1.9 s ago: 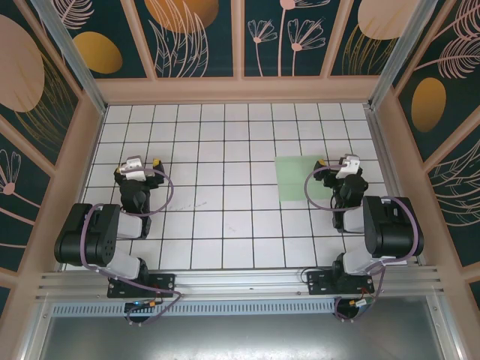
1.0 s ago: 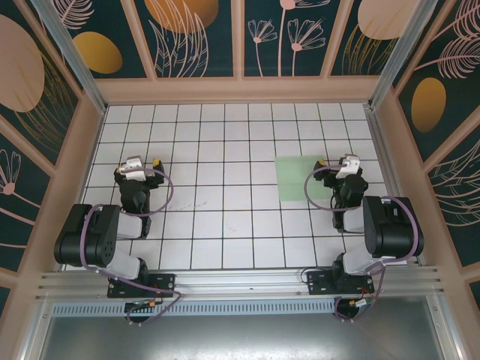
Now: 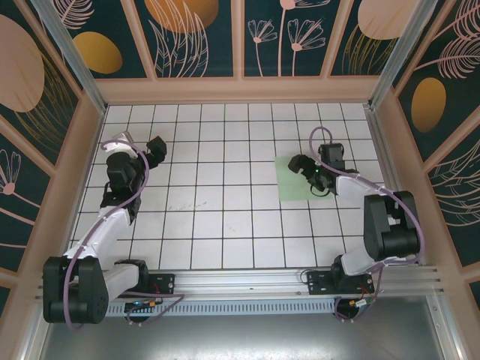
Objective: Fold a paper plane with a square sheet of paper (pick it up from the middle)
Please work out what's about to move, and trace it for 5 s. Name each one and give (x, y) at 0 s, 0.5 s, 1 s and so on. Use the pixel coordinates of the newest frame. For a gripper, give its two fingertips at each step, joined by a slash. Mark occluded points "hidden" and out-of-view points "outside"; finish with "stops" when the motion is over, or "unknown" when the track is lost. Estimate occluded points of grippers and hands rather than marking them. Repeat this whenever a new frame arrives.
green paper sheet: (302, 178) (298, 177) (261, 185) (253, 187) (253, 187) (254, 187) (255, 186) (255, 186) (255, 185) (241, 175) (232, 174)
robot's left gripper: (135, 148)/(157, 138) (141, 153)/(163, 144) (148, 157)/(167, 147) (153, 163)/(171, 152) (154, 166)/(173, 155) (156, 168)/(173, 157) (157, 169)/(175, 158) (158, 171)/(175, 159) (159, 171)/(175, 160) (165, 176)/(180, 164) (190, 178)/(197, 170)
robot's right gripper: (292, 165)/(310, 177) (279, 169)/(297, 181) (234, 185)/(255, 190) (239, 181)/(262, 175) (243, 186)/(264, 180) (248, 184)/(264, 180) (251, 182)/(264, 179) (242, 188)/(264, 182) (249, 186)/(263, 182) (241, 178)/(245, 178) (232, 170)/(236, 172)

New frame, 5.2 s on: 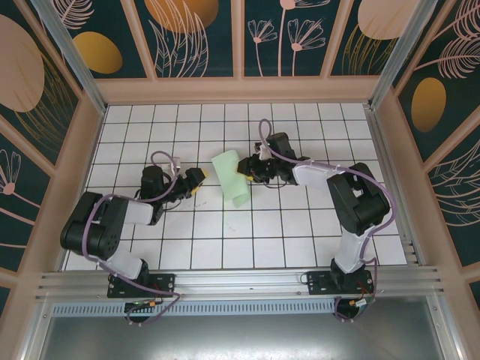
green paper sheet: (233, 178) (236, 180) (237, 180) (239, 180) (240, 182) stops
robot's left gripper: (202, 182)/(207, 174) (222, 181)/(225, 174) (226, 176)/(226, 176) (236, 173)/(236, 172) (231, 181)/(231, 181) (227, 183)/(232, 179) (219, 174)/(225, 170) (222, 174)/(227, 172) (219, 173)/(223, 171) (212, 169)/(215, 167) (224, 171)/(225, 170)
robot's right gripper: (236, 171)/(241, 174) (241, 172)/(245, 177) (241, 173)/(251, 182) (253, 164)/(265, 173) (247, 175)/(258, 181) (247, 179)/(255, 182) (248, 180)/(256, 183) stops

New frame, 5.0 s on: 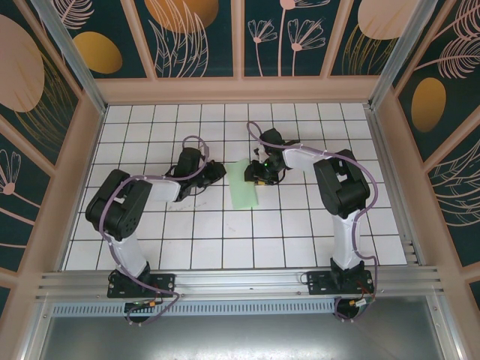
robot's left gripper: (224, 171)/(225, 170) (236, 177)/(236, 177) stops
robot's right gripper: (248, 183)/(257, 185) (248, 183)/(257, 185) (247, 180)/(257, 182) (254, 167)/(258, 168) (245, 176)/(246, 176) (251, 178)/(251, 178) (248, 178)/(248, 178) (253, 189)/(253, 189) (247, 185)/(248, 185) (251, 196)/(251, 196) (258, 195)/(258, 195)

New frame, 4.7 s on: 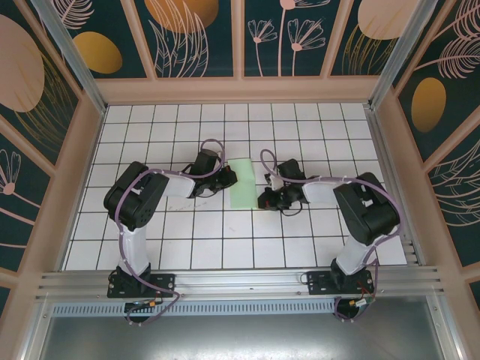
robot's left gripper: (235, 180)/(235, 180) (235, 180)/(235, 180) (235, 180)/(236, 180) (235, 180)/(236, 180) (235, 180)/(236, 180) (235, 180)/(236, 180) (235, 180)/(236, 180) (235, 180)/(236, 180) (231, 175)/(238, 172) (206, 179)/(225, 171) (215, 188)/(229, 178)
robot's right gripper: (258, 206)/(258, 206) (251, 178)/(252, 178) (247, 171)/(247, 171) (255, 162)/(255, 162) (247, 163)/(247, 163) (265, 152)/(265, 152) (248, 184)/(248, 184) (255, 203)/(255, 203) (256, 185)/(256, 185) (250, 169)/(254, 171) (250, 174)/(253, 176)

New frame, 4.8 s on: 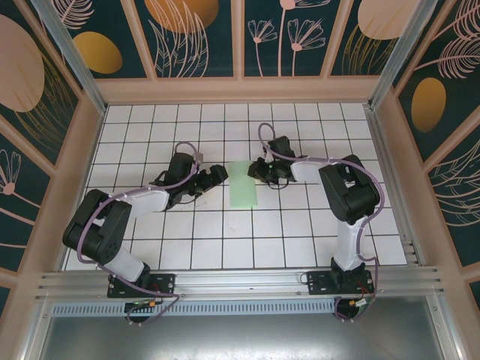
robot's left gripper: (212, 184)/(227, 175) (225, 196)/(235, 187) (232, 197)/(237, 191) (232, 196)/(233, 196) (229, 194)/(229, 194) (235, 193)/(236, 193) (238, 194)/(241, 191) (242, 190)/(246, 185) (243, 188)/(245, 185) stops
robot's right gripper: (249, 173)/(253, 175) (251, 174)/(254, 176) (251, 174)/(254, 176) (253, 169)/(257, 171) (247, 180)/(249, 181) (250, 183)/(252, 184) (253, 190)/(254, 191) (251, 189)/(254, 191) (251, 180)/(257, 183) (248, 183)/(252, 185) (253, 183)/(254, 183)

